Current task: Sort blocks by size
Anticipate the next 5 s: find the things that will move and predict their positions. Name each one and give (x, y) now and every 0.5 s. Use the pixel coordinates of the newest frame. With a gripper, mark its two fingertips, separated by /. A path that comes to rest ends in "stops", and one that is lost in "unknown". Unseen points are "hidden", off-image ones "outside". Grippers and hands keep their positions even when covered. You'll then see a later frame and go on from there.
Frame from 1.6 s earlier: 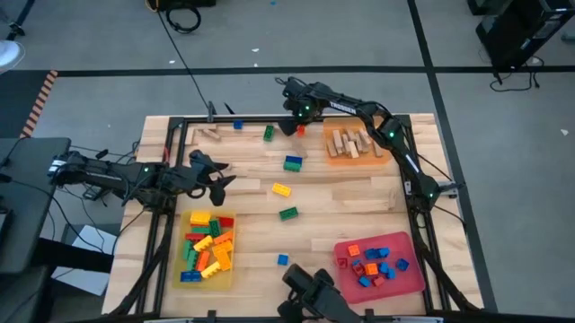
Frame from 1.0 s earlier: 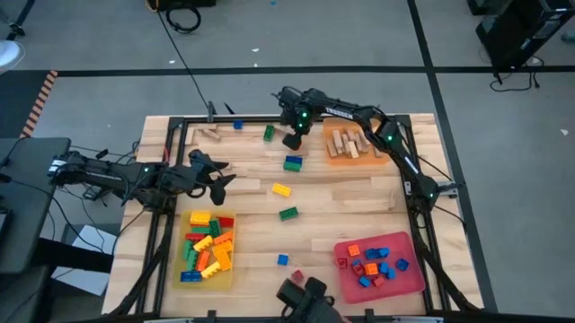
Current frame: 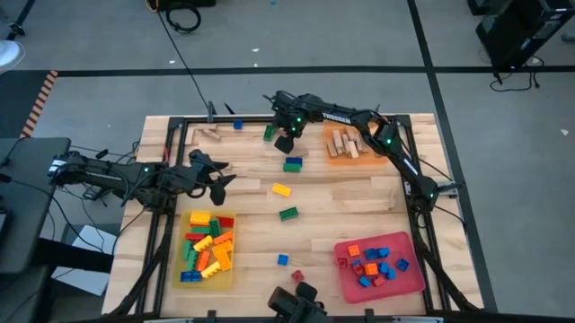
robot's right gripper: (282, 148)/(288, 139) (284, 152)/(287, 142) (286, 152)/(288, 143) (284, 151)/(286, 145) (292, 144)/(297, 138) (321, 196)/(328, 190) (351, 251)/(360, 248) (351, 259)/(361, 257) (349, 259)/(363, 257) (344, 256)/(359, 251) (325, 230)/(338, 221)

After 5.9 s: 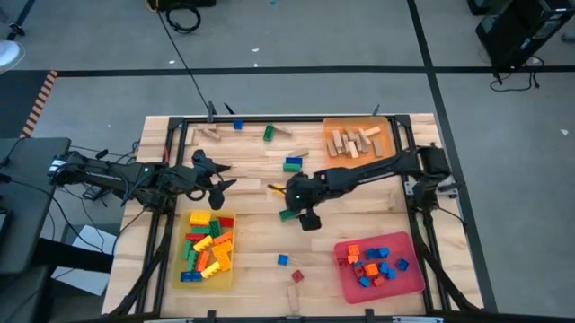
long green brick: (288, 214) (288, 214) (278, 196) (268, 179) (260, 165) (259, 165) (258, 164) (240, 192) (217, 230) hidden hidden
robot's left gripper: (231, 168)/(237, 180) (231, 168)/(237, 180) (233, 167)/(239, 179) (237, 162)/(242, 170) (248, 164)/(254, 170) (259, 164)/(264, 169) (261, 164)/(263, 166) (240, 176)/(243, 180) (216, 216)/(219, 219) (209, 249)/(211, 252) (208, 252)/(213, 257)
robot's right gripper: (297, 219)/(293, 201) (294, 223)/(291, 208) (282, 207)/(281, 199) (263, 174)/(264, 165) (263, 170)/(264, 161) (263, 172)/(263, 162) (263, 174)/(265, 159) (278, 177)/(285, 157) stops

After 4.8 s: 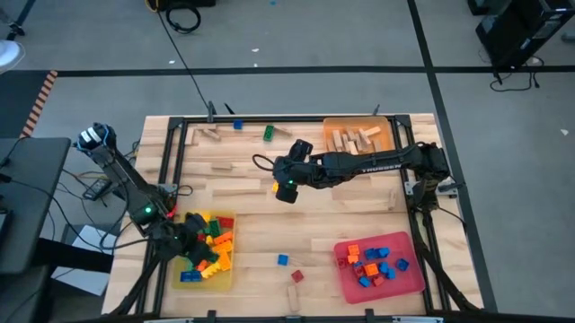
robot's left gripper: (209, 253)/(213, 257) (204, 249)/(210, 253) (209, 242)/(214, 247) (215, 205)/(218, 210) (197, 163)/(205, 168) (199, 145)/(207, 154) (217, 151)/(220, 160) (223, 159)/(224, 167) (222, 163)/(223, 169) (229, 163)/(230, 167) (245, 156)/(247, 161)
robot's right gripper: (278, 176)/(284, 160) (278, 177)/(284, 161) (274, 182)/(279, 167) (268, 180)/(274, 165) (267, 173)/(274, 159) (267, 162)/(276, 151) (266, 162)/(276, 153) (266, 162)/(276, 153) (266, 162)/(276, 153) (294, 170)/(304, 162) (324, 183)/(331, 177)

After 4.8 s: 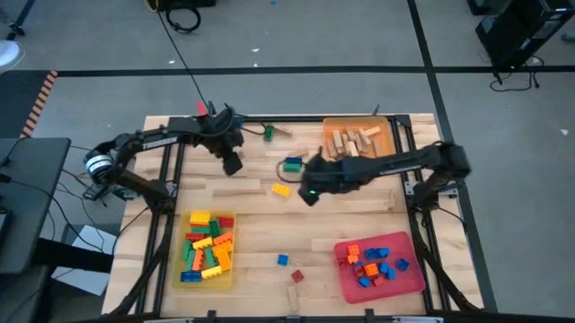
wooden block: hidden (280, 136) (306, 141) (313, 141) (313, 141) (313, 142) (313, 141) (313, 140) hidden hidden hidden
robot's left gripper: (236, 158)/(238, 163) (269, 144)/(272, 149) (294, 142)/(298, 148) (304, 139)/(308, 145) (304, 140)/(308, 146) (307, 140)/(310, 146) (309, 142)/(312, 148) (305, 142)/(311, 151) (305, 140)/(312, 152) (305, 143)/(311, 155) (303, 146)/(310, 158)
robot's right gripper: (310, 181)/(319, 173) (324, 166)/(329, 162) (309, 150)/(313, 144) (306, 141)/(311, 135) (306, 141)/(308, 138) (304, 146)/(308, 142) (304, 146)/(308, 141) (306, 143)/(308, 140) (321, 133)/(324, 131) (349, 133)/(352, 132) (359, 144)/(363, 143)

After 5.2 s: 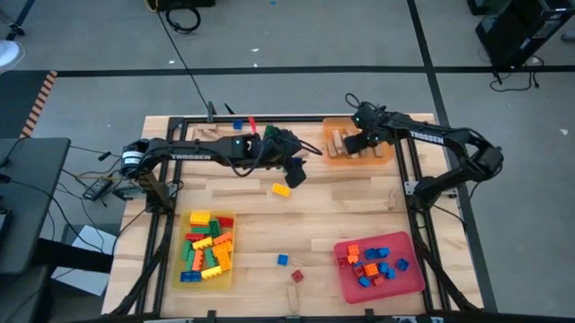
robot's left gripper: (298, 150)/(305, 161) (296, 150)/(302, 162) (262, 146)/(269, 158) (211, 133)/(223, 138) (212, 142)/(223, 143) (222, 129)/(231, 133) (216, 126)/(218, 136) (217, 134)/(216, 142) (211, 133)/(210, 140) (214, 136)/(214, 142) (214, 141)/(215, 144)
robot's right gripper: (359, 144)/(365, 142) (360, 140)/(371, 136) (354, 141)/(363, 138) (335, 147)/(345, 143) (329, 167)/(338, 161) (328, 169)/(335, 161) (326, 168)/(334, 160) (321, 163)/(329, 156) (320, 160)/(329, 154) stops

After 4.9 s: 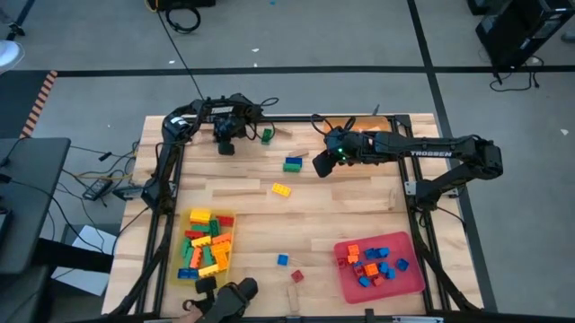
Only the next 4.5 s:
wooden block: (214, 138) (218, 138) (240, 148) (263, 157) (285, 167) (303, 172) (315, 171) hidden hidden hidden
robot's left gripper: (214, 139)/(214, 142) (222, 134)/(223, 137) (249, 123)/(251, 126) (273, 141)/(274, 144) (284, 159)/(285, 162) (298, 163)/(299, 166) (315, 167)/(316, 171) (315, 166)/(317, 171) (313, 154)/(316, 163) (292, 141)/(296, 150)
robot's right gripper: (318, 158)/(326, 152) (318, 158)/(326, 152) (320, 163)/(328, 157) (321, 175)/(325, 167) (310, 175)/(312, 167) (308, 184)/(309, 170) (308, 181)/(309, 172) (308, 178)/(309, 174) (309, 168)/(310, 165) (325, 139)/(327, 136)

